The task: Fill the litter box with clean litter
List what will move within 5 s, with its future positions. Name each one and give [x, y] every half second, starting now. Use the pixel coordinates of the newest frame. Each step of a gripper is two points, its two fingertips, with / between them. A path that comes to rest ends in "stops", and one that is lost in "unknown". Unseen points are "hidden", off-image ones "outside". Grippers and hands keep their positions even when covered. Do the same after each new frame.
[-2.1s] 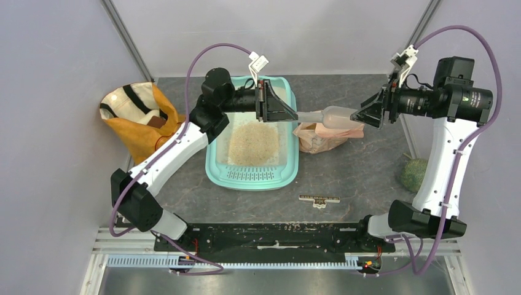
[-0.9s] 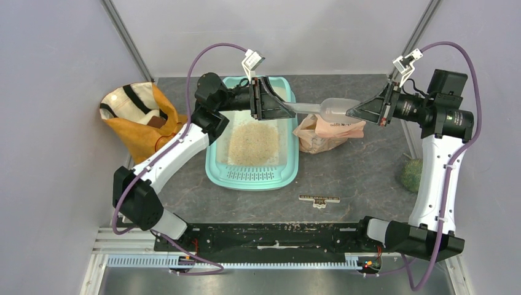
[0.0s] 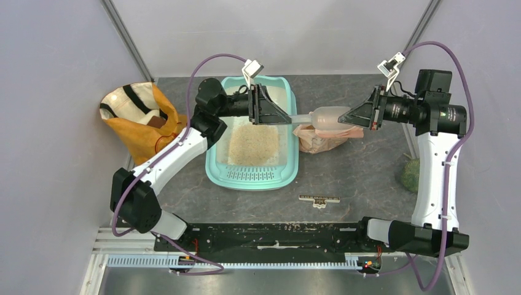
clear plastic scoop: [313, 118] [312, 117] [311, 117] [305, 106] [289, 90] [287, 91] [287, 92] [285, 102] [284, 123] [297, 132] [310, 130]
robot's left gripper: [292, 119]/[291, 120] [291, 118]/[291, 118] [292, 119]/[291, 119] [277, 103]/[277, 102] [268, 96]/[268, 95] [267, 97]/[268, 96] [267, 97]/[268, 96] [265, 102]/[266, 101] [265, 130]/[267, 130] [281, 125]/[284, 124] [296, 128]/[300, 128]
robot's right gripper: [340, 117]/[340, 117] [337, 117]/[337, 117] [336, 116]/[336, 116] [347, 109]/[361, 101] [350, 136]/[368, 117] [344, 139]/[357, 118] [341, 137]/[352, 117] [348, 118]/[348, 118] [351, 118]/[351, 118] [352, 126]/[352, 126] [352, 126]/[352, 126]

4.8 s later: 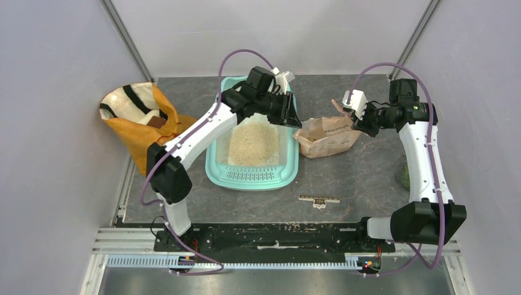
clear plastic scoop: [310, 130] hidden hidden hidden hidden hidden hidden [321, 125] [312, 125] [304, 123] [296, 119]
pink litter bag: [328, 136] [329, 135] [336, 136] [343, 137] [352, 141] [349, 138] [339, 134] [330, 132] [329, 131] stops
robot's left gripper: [296, 125]/[300, 125] [302, 125]/[306, 126] [315, 131]/[319, 130] [330, 137]/[334, 136] [345, 142]/[348, 140] [340, 139]/[342, 137] [327, 130]/[329, 127] [312, 124]/[314, 121] [300, 124]/[302, 121] [289, 121]/[290, 118] [279, 121]/[280, 118]
robot's right gripper: [352, 126]/[352, 126] [352, 127]/[352, 127] [361, 125]/[361, 125] [365, 128]/[365, 128] [365, 133]/[365, 133] [367, 131]/[367, 131] [352, 122]/[352, 122] [349, 119]/[349, 119] [347, 117]/[347, 117] [347, 116]/[347, 116] [345, 114]/[345, 114]

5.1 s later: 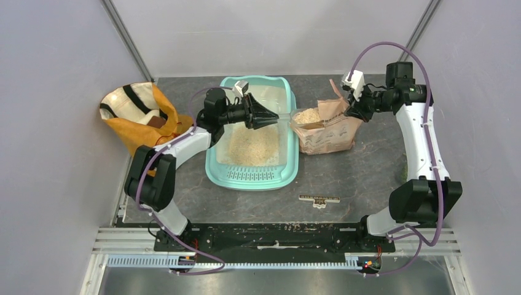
clear plastic scoop: [293, 118] [270, 110] [243, 123] [240, 134] [254, 126] [290, 122] [307, 120] hidden hidden hidden hidden
robot's left gripper: [277, 119]/[277, 116] [251, 110]/[252, 107] [226, 126]/[229, 124] [227, 137]/[232, 138] [248, 123]/[252, 125] [277, 122]/[280, 123] [296, 118]/[300, 119] [301, 124]/[306, 126] [308, 128]/[312, 128] [320, 129]/[323, 128] [318, 128]/[320, 125]

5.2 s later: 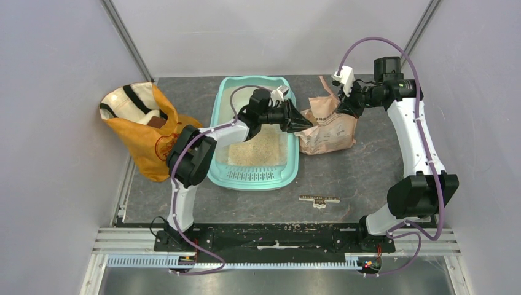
clear plastic scoop: hidden [309, 121] [299, 120] [287, 118] [262, 116] [242, 125] [238, 126] [260, 120] [295, 115] hidden hidden
robot's left gripper: [310, 127]/[312, 124] [297, 119]/[298, 117] [285, 121]/[286, 118] [271, 120]/[271, 117] [246, 121]/[247, 118] [224, 127]/[227, 125] [223, 132]/[227, 134] [262, 115]/[265, 117] [287, 114]/[290, 116] [296, 121]/[301, 123] [298, 125]/[302, 127]

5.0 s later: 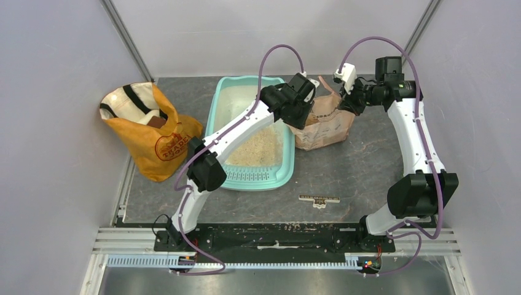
clear plastic scoop: hidden hidden hidden hidden hidden [308, 118] [302, 117] [295, 116] [280, 114] [257, 113] [239, 119]
pink litter bag: [323, 122] [328, 125] [333, 126] [334, 124] [328, 119] [326, 119] stops
robot's left gripper: [298, 125]/[302, 127] [305, 130]/[310, 131] [321, 135]/[324, 134] [321, 128]/[323, 126] [309, 116]/[310, 113] [298, 119]/[299, 116] [288, 119]/[289, 116] [278, 120]/[279, 117] [265, 117]/[266, 114] [242, 114]/[243, 111] [221, 124]/[224, 121]

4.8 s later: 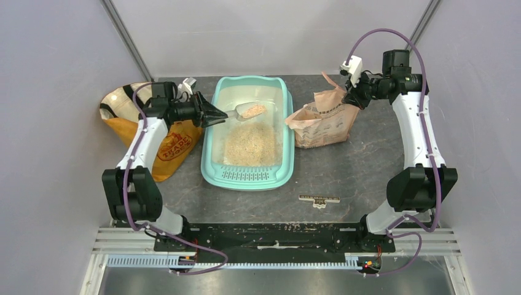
clear plastic scoop: [241, 112] [234, 133] [252, 113] [293, 116] [294, 109] [298, 111] [304, 117] hidden hidden hidden hidden
pink litter bag: [323, 120] [323, 120] [323, 120] [323, 120] [324, 119] [324, 117] [324, 117] [325, 117] [328, 120] [331, 122] [335, 123]
robot's left gripper: [225, 119]/[227, 116] [225, 136]/[230, 136] [242, 118]/[246, 120] [279, 118]/[282, 119] [279, 111]/[283, 112] [289, 115]/[293, 117] [291, 119]/[296, 120] [300, 125]/[304, 125] [306, 129]/[310, 129] [311, 137]/[315, 136] [319, 131]/[322, 129]
robot's right gripper: [343, 100]/[343, 100] [343, 100]/[343, 100] [343, 100]/[343, 100] [342, 99]/[342, 99] [342, 99]/[342, 99] [342, 98]/[342, 98] [340, 95]/[340, 95] [338, 97]/[338, 97] [335, 99]/[335, 99] [330, 104]/[330, 104] [326, 105]/[326, 105]

